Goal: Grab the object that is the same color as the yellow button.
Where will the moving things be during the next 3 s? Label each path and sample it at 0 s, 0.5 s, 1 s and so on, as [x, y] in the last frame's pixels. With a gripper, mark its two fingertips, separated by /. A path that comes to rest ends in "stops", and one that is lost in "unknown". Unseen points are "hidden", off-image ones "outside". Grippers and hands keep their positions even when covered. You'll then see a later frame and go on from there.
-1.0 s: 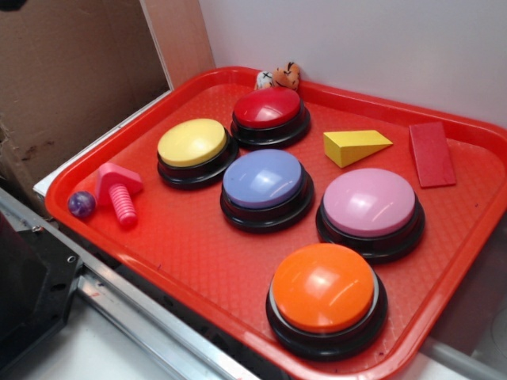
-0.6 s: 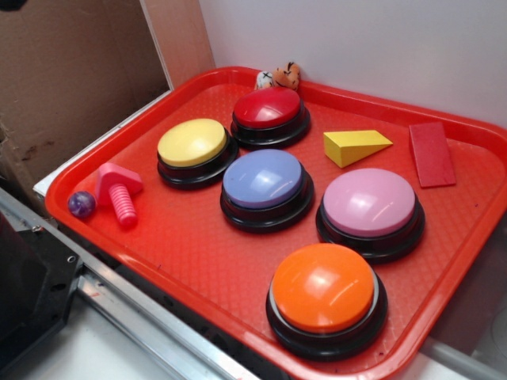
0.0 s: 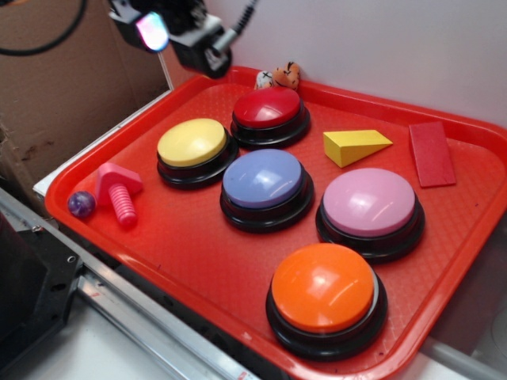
yellow wedge block: [352, 146] [352, 146] [352, 146] [352, 146] [350, 146] [330, 124] [247, 59]
robot's right gripper: [148, 46]/[197, 64] [271, 101]/[325, 119] [327, 116]/[382, 133] [331, 138]/[382, 160] [338, 144]/[376, 161] [316, 136]/[354, 153] [241, 59]/[284, 73]

